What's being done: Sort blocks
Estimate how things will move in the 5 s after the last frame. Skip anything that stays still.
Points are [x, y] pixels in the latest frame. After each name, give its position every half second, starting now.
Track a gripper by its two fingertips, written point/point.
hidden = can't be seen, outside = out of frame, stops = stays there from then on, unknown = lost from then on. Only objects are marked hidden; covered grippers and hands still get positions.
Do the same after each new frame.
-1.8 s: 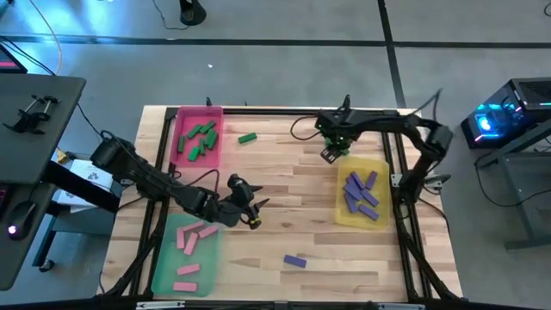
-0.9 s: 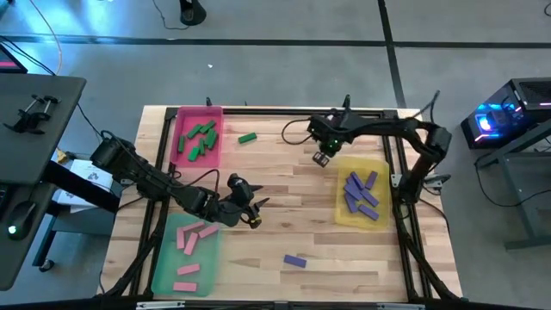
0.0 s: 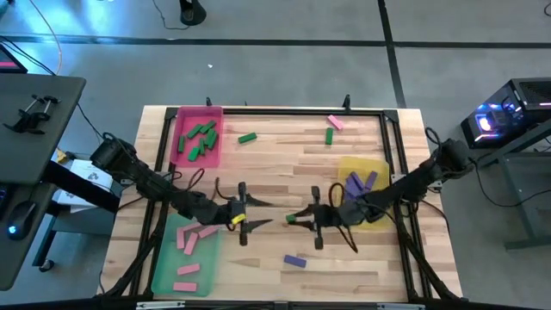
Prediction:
green block: [293, 219] [293, 220] [293, 221] hidden hidden hidden hidden hidden [214, 143] stops
purple block: [295, 261] [295, 261] [295, 261] [295, 261] [295, 261] [295, 261] [295, 261] [295, 261] [295, 261] [294, 259] [302, 239]
robot's left gripper: [272, 205]/[273, 218] [287, 215]/[287, 229] [295, 211]/[296, 224] [295, 222]/[295, 223] [246, 158]/[247, 159] [200, 142]/[201, 143] [200, 137]/[208, 141] [206, 139]/[216, 146] [236, 158]/[244, 168] [245, 175]/[253, 186] [248, 186]/[255, 198]
robot's right gripper: [288, 220]/[287, 217] [289, 223]/[289, 221] [289, 224]/[289, 221] [291, 233]/[291, 228] [300, 228]/[301, 221] [299, 225]/[301, 219] [302, 247]/[301, 240] [307, 262]/[304, 252] [299, 270]/[295, 256] [300, 264]/[297, 251] [301, 247]/[300, 242]

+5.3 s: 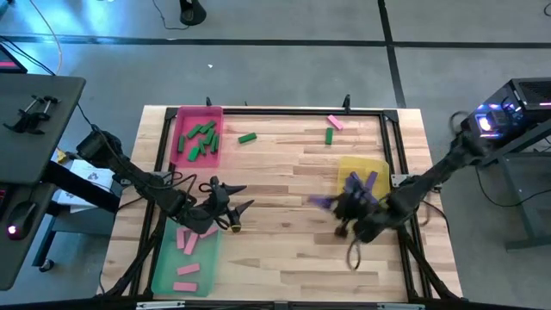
purple block: [320, 201] [361, 178] [356, 182] [356, 185] hidden hidden [356, 185] stops
green block: [247, 138] [247, 138] [247, 138] [247, 138] hidden hidden hidden hidden [245, 171] hidden hidden
robot's left gripper: [247, 187]/[254, 199] [247, 185]/[254, 197] [255, 173]/[262, 183] [253, 150]/[261, 159] [252, 140]/[260, 149] [245, 132]/[255, 138] [249, 140]/[255, 145] [270, 164]/[273, 167] [258, 178]/[260, 181] [204, 141]/[207, 143] [199, 136]/[204, 139]
robot's right gripper: [320, 206]/[321, 202] [367, 182]/[370, 180] [362, 187]/[366, 184] [355, 182]/[364, 174] [321, 201]/[325, 189] [312, 222]/[316, 210] [309, 224]/[313, 212] [308, 223]/[313, 211] [308, 220]/[313, 208] stops

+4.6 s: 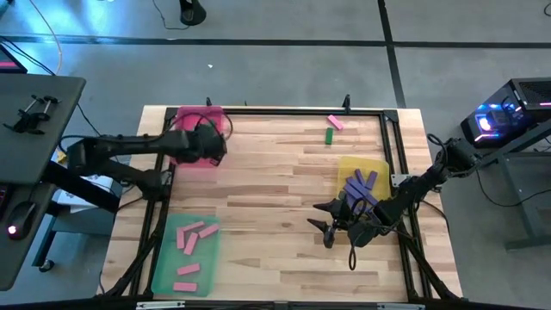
pink block: [335, 122] [335, 122] [335, 122] [335, 122] [335, 122] hidden hidden [332, 129] [316, 165] [300, 208] [287, 225]
robot's left gripper: [201, 142]/[204, 144] [199, 135]/[205, 139] [205, 136]/[213, 140] [252, 158]/[257, 166] [267, 181]/[271, 190] [269, 184]/[273, 193] [269, 186]/[273, 195] [268, 188]/[272, 197] [276, 192]/[279, 203] [286, 207]/[286, 219] [292, 218]/[290, 232]
robot's right gripper: [308, 219]/[313, 207] [308, 219]/[313, 207] [309, 215]/[315, 204] [320, 160]/[328, 152] [327, 145]/[338, 140] [334, 126]/[345, 122] [336, 129]/[344, 125] [341, 129]/[343, 127] [315, 168]/[316, 166] [298, 214]/[298, 210] [287, 229]/[287, 224]

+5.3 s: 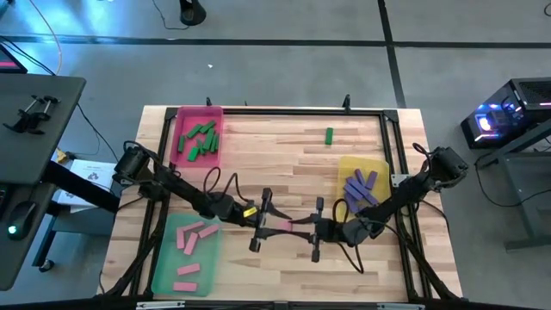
pink block: [287, 226] [276, 221] hidden hidden [205, 254] stops
green block: [329, 136] [329, 136] [329, 136] [329, 136] [329, 136] [329, 136] hidden hidden hidden hidden [290, 207]
robot's left gripper: [292, 219]/[290, 231] [283, 219]/[283, 224] [219, 221]/[220, 225] [202, 258]/[204, 262] [200, 245]/[205, 256] [231, 213]/[235, 228] [244, 185]/[253, 197] [259, 194]/[268, 206] [262, 193]/[270, 205] [262, 196]/[269, 208] [268, 199]/[272, 214]
robot's right gripper: [287, 229]/[288, 225] [289, 233]/[290, 223] [290, 233]/[291, 222] [288, 228]/[290, 217] [288, 228]/[290, 217] [287, 193]/[292, 184] [307, 144]/[319, 135] [327, 140]/[340, 136] [324, 143]/[332, 140] [314, 158]/[316, 155] [291, 205]/[293, 201]

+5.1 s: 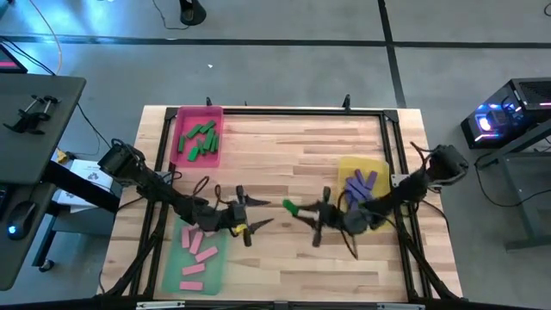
pink block: [206, 254] [206, 254] [206, 254] [206, 254] [206, 254] [206, 254] [206, 254] [206, 254] [206, 254] [203, 255] [194, 259]
green block: [290, 207] [283, 221] [278, 228] [261, 207] hidden hidden hidden hidden [195, 138] stops
green tray: [195, 253] [195, 253] [195, 253] [195, 253] [195, 253] [195, 253] [195, 253] [195, 253] [195, 253] [191, 255] [178, 258]
robot's left gripper: [270, 203]/[273, 218] [279, 214]/[278, 232] [285, 221]/[284, 236] [275, 212]/[276, 217] [229, 145]/[232, 148] [199, 134]/[202, 136] [190, 135]/[199, 140] [205, 157]/[213, 167] [202, 208]/[205, 222] [185, 221]/[185, 224] [175, 223]/[175, 225]
robot's right gripper: [293, 210]/[294, 206] [285, 230]/[285, 225] [282, 231]/[282, 227] [282, 232]/[284, 220] [285, 231]/[287, 218] stops

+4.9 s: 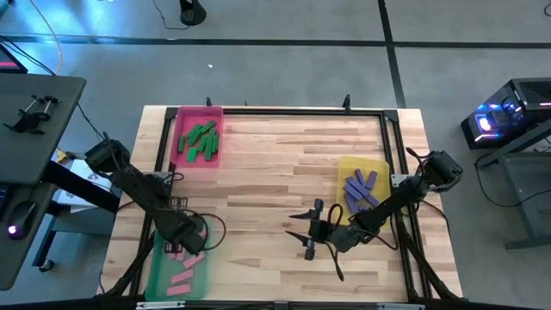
robot's left gripper: [175, 223]/[175, 225] [171, 220]/[170, 229] [194, 208]/[195, 221] [240, 192]/[244, 204] [255, 188]/[259, 199] [253, 170]/[256, 182] [240, 160]/[243, 170] [227, 153]/[229, 162] [210, 153]/[212, 163] [217, 162]/[218, 172] [217, 161]/[218, 171]
robot's right gripper: [286, 231]/[289, 218] [287, 230]/[289, 217] [310, 220]/[313, 209] [335, 201]/[340, 195] [332, 201]/[337, 195] [352, 203]/[353, 194] [355, 202]/[352, 193] [358, 198]/[354, 189] [352, 202]/[349, 194] [349, 195]/[347, 187] [345, 183]/[344, 176]

